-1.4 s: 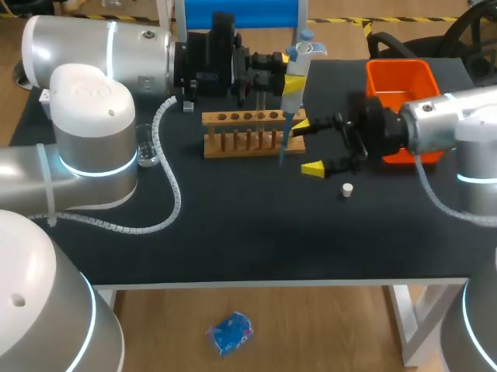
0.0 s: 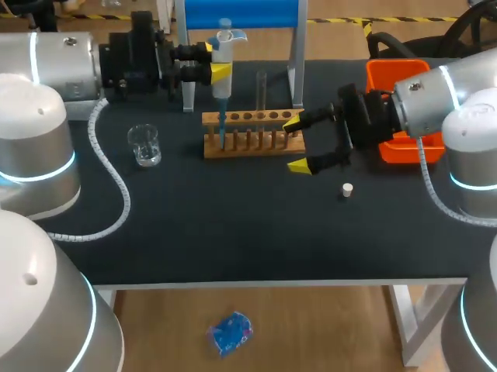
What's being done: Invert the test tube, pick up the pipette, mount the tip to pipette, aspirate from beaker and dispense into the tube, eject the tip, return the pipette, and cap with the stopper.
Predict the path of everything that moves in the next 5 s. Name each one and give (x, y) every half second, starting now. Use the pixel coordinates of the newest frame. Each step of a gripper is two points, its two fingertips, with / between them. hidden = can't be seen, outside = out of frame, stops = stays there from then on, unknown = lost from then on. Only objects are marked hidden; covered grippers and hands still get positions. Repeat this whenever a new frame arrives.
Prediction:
white pipette with blue tip: (223, 75) (193, 73) (163, 71) (146, 71) (143, 68) (134, 68) (131, 72) (129, 73) (129, 75) (130, 79) (133, 87)
robot's left gripper: (228, 55)/(231, 65) (222, 53)/(224, 62) (171, 49)/(172, 57) (149, 50)/(151, 58) (145, 47)/(147, 55) (136, 47)/(138, 54) (133, 51)/(135, 58) (131, 52)/(133, 59) (130, 53)/(132, 60) (132, 59)/(134, 66) (134, 67)/(136, 74)
robot's right gripper: (286, 167)/(281, 133) (284, 168)/(280, 134) (244, 166)/(244, 132) (219, 166)/(220, 132) (217, 162)/(219, 128) (207, 163)/(212, 129) (194, 167)/(201, 136) (179, 170)/(188, 140) (171, 173)/(182, 143) stops

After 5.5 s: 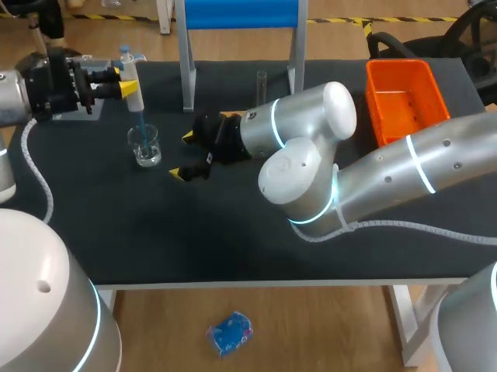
robot's right gripper: (171, 173)/(182, 144) (171, 173)/(182, 144) (171, 173)/(182, 144) (165, 162)/(172, 130) (170, 127)/(174, 94) (190, 103)/(188, 71) (193, 98)/(189, 66) (180, 82)/(174, 54) (162, 61)/(157, 46) (141, 41)/(141, 41) (136, 40)/(136, 40)

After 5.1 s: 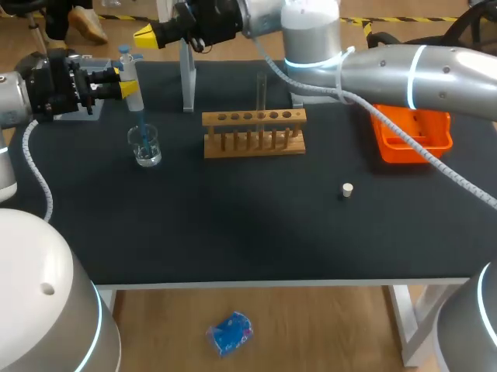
robot's right gripper: (132, 41)/(132, 41) (119, 40)/(119, 40) (114, 42)/(113, 41) (113, 45)/(113, 45) (113, 47)/(113, 47) (115, 52)/(115, 51) (116, 55)/(116, 55) (117, 57)/(117, 56) (114, 50)/(114, 50) (112, 43)/(112, 43) (115, 38)/(115, 38)

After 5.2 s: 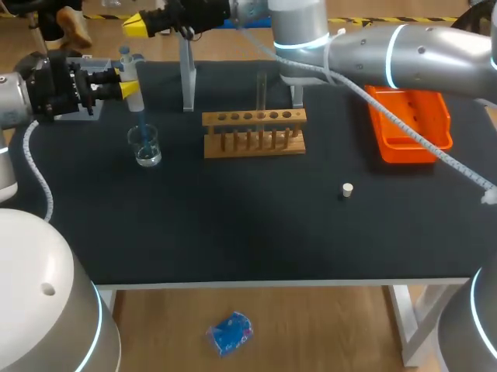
robot's right gripper: (123, 30)/(122, 29) (160, 37)/(151, 18) (198, 46)/(188, 18) (208, 54)/(201, 24) (252, 59)/(245, 31) (281, 78)/(274, 50) (286, 97)/(281, 70) (286, 99)/(281, 73) (283, 97)/(278, 71) (280, 96)/(274, 70) (281, 96)/(274, 70)

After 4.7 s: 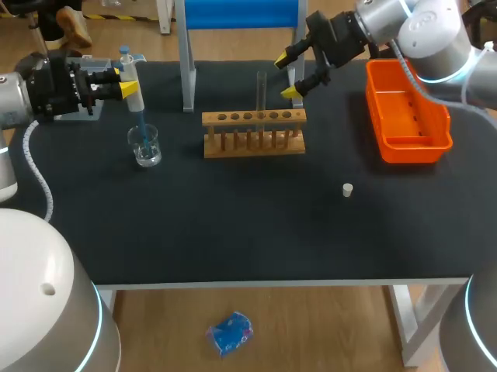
white pipette with blue tip: (134, 93) (134, 93) (131, 88) (130, 84) (126, 69) (121, 37) (124, 7) (167, 0) (225, 0) (265, 0) (265, 0)
robot's left gripper: (134, 75)/(137, 82) (134, 75)/(137, 82) (132, 68)/(135, 76) (131, 63)/(134, 70) (128, 47)/(131, 55) (123, 13)/(127, 21) outside outside outside outside outside

